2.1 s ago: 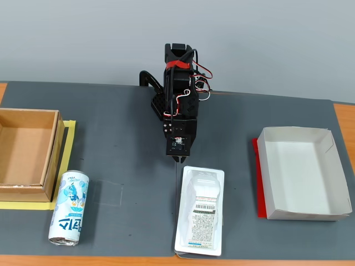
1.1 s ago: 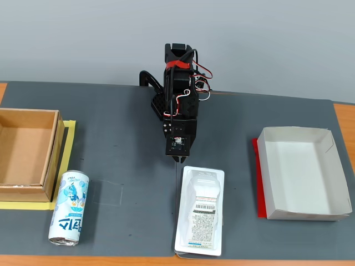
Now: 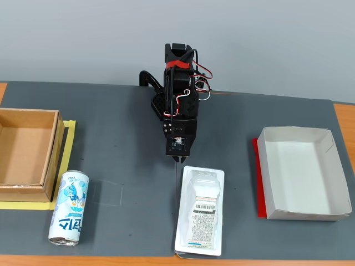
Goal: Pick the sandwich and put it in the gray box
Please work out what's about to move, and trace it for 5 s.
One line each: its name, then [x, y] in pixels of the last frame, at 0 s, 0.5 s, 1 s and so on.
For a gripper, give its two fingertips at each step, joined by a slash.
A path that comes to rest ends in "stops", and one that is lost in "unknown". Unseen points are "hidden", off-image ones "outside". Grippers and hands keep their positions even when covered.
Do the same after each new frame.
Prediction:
gripper: [180, 162]/[180, 162] [183, 158]/[183, 158] [195, 158]/[195, 158] [216, 170]/[216, 170] [220, 181]/[220, 181] [212, 182]/[212, 182] [206, 182]/[205, 182] [206, 182]/[174, 185] [215, 182]/[184, 189] [215, 193]/[185, 199] [213, 195]/[196, 198]

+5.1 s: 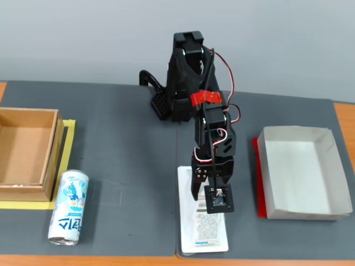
sandwich in white package: [202, 209] [206, 209] [213, 206] [248, 192] [296, 170] [320, 167] [328, 175] [332, 178] [332, 178] [312, 178] [307, 177]
gripper: [213, 195]/[203, 198] [210, 196]/[204, 197] [215, 189]/[209, 190] [247, 170]/[242, 172] [292, 149]/[288, 152] [320, 149]/[317, 153] [329, 158]/[326, 163] [334, 157]/[331, 162] [334, 157]/[332, 162] [334, 157]/[323, 178] [334, 160]/[325, 174]

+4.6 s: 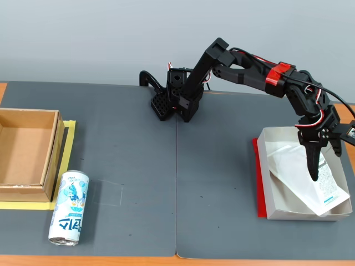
gripper: [334, 157]/[323, 178] [334, 160]/[328, 171] [306, 162]/[306, 162] [241, 166]/[241, 167] [203, 160]/[203, 160] [190, 161]/[190, 161] [183, 165]/[183, 165] stops

